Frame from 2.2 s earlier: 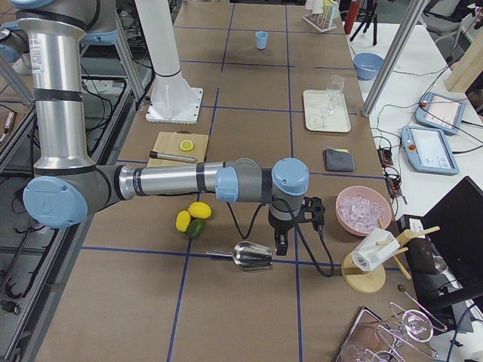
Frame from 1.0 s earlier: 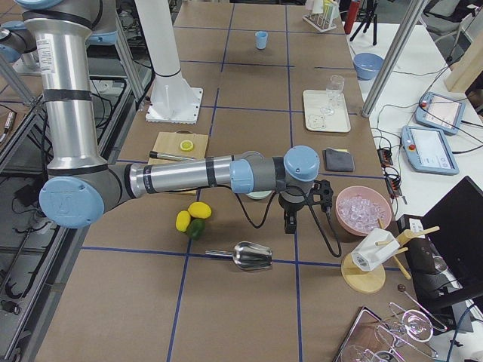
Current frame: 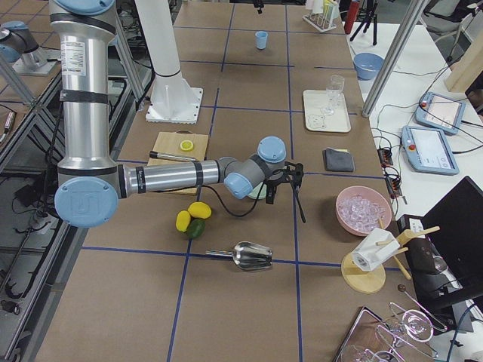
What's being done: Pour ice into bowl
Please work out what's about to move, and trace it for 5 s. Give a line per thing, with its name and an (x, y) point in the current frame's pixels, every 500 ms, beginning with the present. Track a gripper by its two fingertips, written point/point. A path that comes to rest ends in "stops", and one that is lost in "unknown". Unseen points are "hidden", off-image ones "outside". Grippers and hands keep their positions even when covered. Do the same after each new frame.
light green bowl: (258, 189) (258, 189) (258, 189) (259, 175) (261, 157) (261, 136) (260, 112) (259, 88) (257, 84) (255, 80) (255, 79)
robot's left gripper: (263, 9)/(261, 14) (261, 11)/(260, 16) (261, 11)/(259, 17) (259, 17)/(258, 23) (253, 16)/(252, 21) (253, 17)/(252, 22) (249, 26)/(249, 31) (252, 34)/(252, 40) (255, 33)/(255, 40) (257, 37)/(257, 44) (257, 40)/(257, 48)
robot's right gripper: (274, 179)/(271, 200) (261, 183)/(258, 203) (255, 189)/(253, 203) (252, 193)/(252, 194) (254, 174)/(253, 175) (259, 142)/(259, 143) (260, 110)/(260, 111) (254, 97)/(254, 98) (249, 92)/(249, 92) (250, 87)/(249, 88) (252, 87)/(252, 88)

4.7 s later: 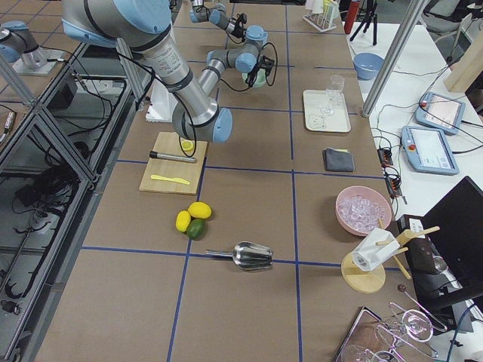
light blue cup: (261, 40) (261, 40) (261, 39) (262, 38) (263, 35) (267, 28) (267, 36) (268, 44) (268, 52) (265, 52) (263, 51)
robot's left gripper: (257, 39)/(257, 46) (258, 40)/(258, 47) (262, 36)/(262, 44) (262, 39)/(263, 46) (265, 38)/(265, 44) (271, 29)/(270, 35) (277, 38)/(275, 45) (279, 49)/(277, 58) (272, 55)/(270, 63) (269, 51)/(268, 62) (268, 49)/(266, 61)
robot's right gripper: (250, 86)/(250, 87) (252, 89)/(252, 89) (251, 89)/(251, 90) (253, 84)/(251, 89) (257, 75)/(252, 87) (259, 77)/(253, 90) (259, 90)/(253, 104) (260, 97)/(255, 112) stops

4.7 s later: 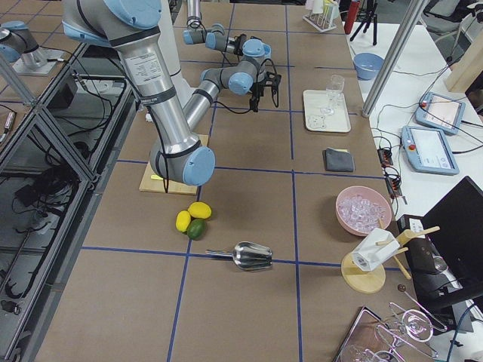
light blue cup: (263, 51) (263, 51) (263, 51) (263, 50) (264, 48) (264, 47) (264, 46) (263, 47) (261, 48) (261, 47) (262, 40)
robot's left gripper: (269, 49)/(267, 61) (269, 49)/(266, 61) (269, 49)/(266, 59) (269, 48)/(266, 57) (269, 47)/(267, 54) (269, 46)/(267, 52) (269, 46)/(267, 52) (269, 41)/(267, 49) (268, 45)/(264, 53) (267, 50)/(260, 59) (268, 42)/(261, 53)
robot's right gripper: (261, 97)/(256, 111) (261, 97)/(256, 111) (261, 97)/(256, 111) (261, 96)/(256, 111) (261, 96)/(256, 110) (262, 95)/(256, 110) (262, 95)/(256, 110) (262, 95)/(256, 110) (262, 95)/(256, 110) (260, 91)/(254, 106) (260, 83)/(255, 96)

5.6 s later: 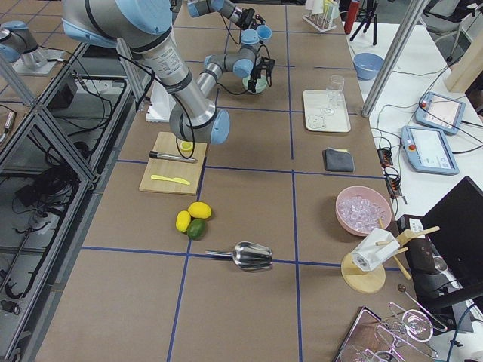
light green bowl: (255, 83) (255, 81) (254, 79) (254, 77) (258, 78) (262, 79) (264, 83) (264, 91) (263, 101) (262, 113) (261, 125)
robot's left gripper: (269, 33)/(264, 43) (272, 26)/(267, 37) (270, 30)/(266, 39) (268, 30)/(265, 38) (270, 29)/(269, 36) (268, 35)/(267, 41) (265, 38)/(265, 44) (265, 39)/(264, 45) (264, 39)/(264, 46) (262, 40)/(261, 48) (260, 38)/(259, 46)
robot's right gripper: (259, 79)/(254, 92) (254, 85)/(250, 96) (252, 88)/(250, 93) (251, 84)/(250, 84) (257, 76)/(257, 76) (259, 83)/(259, 84) (260, 97)/(260, 97) (261, 102)/(261, 102) (258, 112)/(258, 112) (259, 123)/(259, 124) (259, 135)/(259, 136)

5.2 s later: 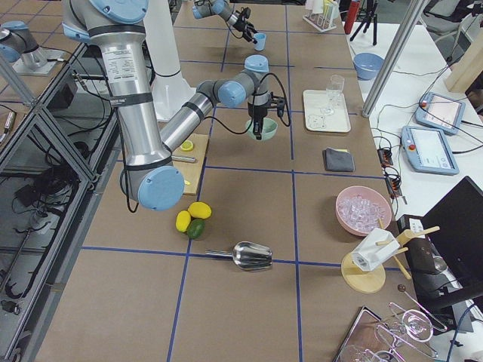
light green bowl: (261, 128) (258, 140) (254, 154) (252, 174) (250, 194) (250, 199) (250, 201) (250, 201) hidden hidden hidden
robot's left gripper: (259, 35)/(257, 43) (254, 30)/(251, 37) (261, 20)/(256, 28) (271, 14)/(264, 22) (274, 12)/(266, 21) (277, 13)/(270, 22) (276, 9)/(270, 17) outside outside/(268, 0) stops
robot's right gripper: (259, 138)/(259, 139) (257, 146)/(257, 147) (250, 165)/(250, 166) (249, 194)/(249, 194) (250, 202)/(249, 206) (257, 196)/(257, 211) (260, 210)/(264, 232) (256, 229)/(260, 255) (252, 236)/(255, 263) stops

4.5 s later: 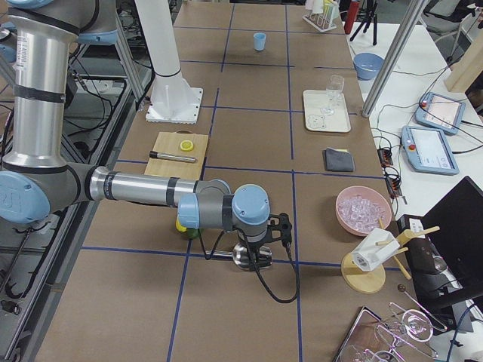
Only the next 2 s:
robot's right gripper: (252, 236)/(254, 263) (254, 234)/(255, 262) (259, 230)/(258, 258) stops

